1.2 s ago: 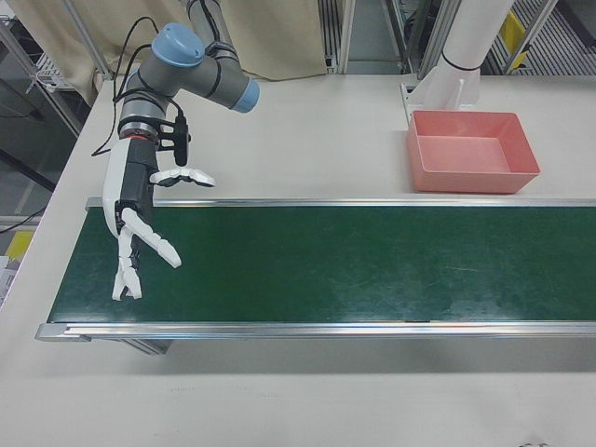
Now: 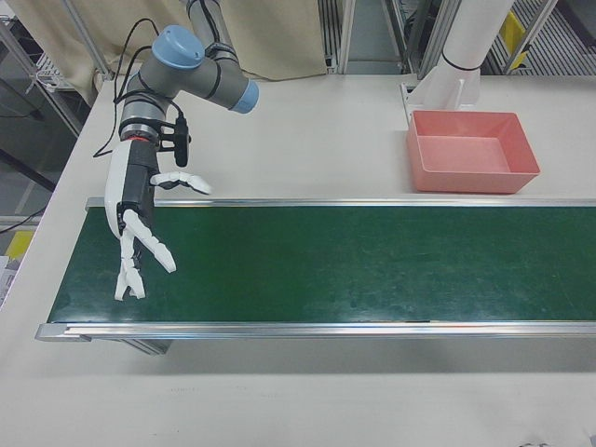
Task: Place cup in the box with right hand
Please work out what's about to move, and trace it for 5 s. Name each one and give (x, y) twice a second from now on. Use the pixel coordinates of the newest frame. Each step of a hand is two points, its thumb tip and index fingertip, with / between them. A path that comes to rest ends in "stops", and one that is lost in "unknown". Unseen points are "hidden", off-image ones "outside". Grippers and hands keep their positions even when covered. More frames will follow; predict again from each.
blue plastic cup: hidden hidden hidden hidden hidden (583, 255) (530, 255) (478, 254) (422, 254) (365, 253) (329, 246)
five-fingered robot hand: (210, 192)/(173, 270) (228, 204)/(193, 286) (246, 217)/(213, 303) (258, 221)/(227, 312) (259, 213)/(230, 311) (263, 207)/(237, 309) (279, 209)/(255, 307) (295, 211)/(274, 305) (309, 212)/(292, 299) (322, 211)/(310, 291) (321, 214)/(313, 279)

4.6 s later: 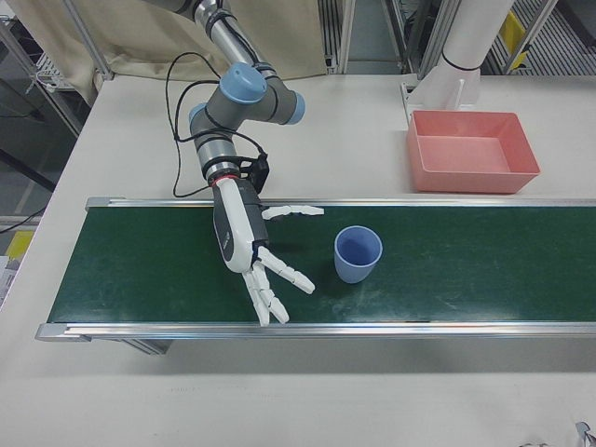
blue plastic cup: (358, 253) (325, 245) (301, 232) (380, 163) (458, 94) (498, 64) (493, 88) (477, 127) (466, 154) stops
five-fingered robot hand: (323, 211)/(312, 291) (321, 214)/(313, 278) (324, 212)/(322, 260) (387, 143)/(406, 188) (451, 75)/(491, 115) (490, 46)/(534, 83) (459, 69)/(490, 112) (407, 103)/(420, 158) (336, 137)/(325, 208) (263, 153)/(227, 247) (256, 142)/(217, 252)

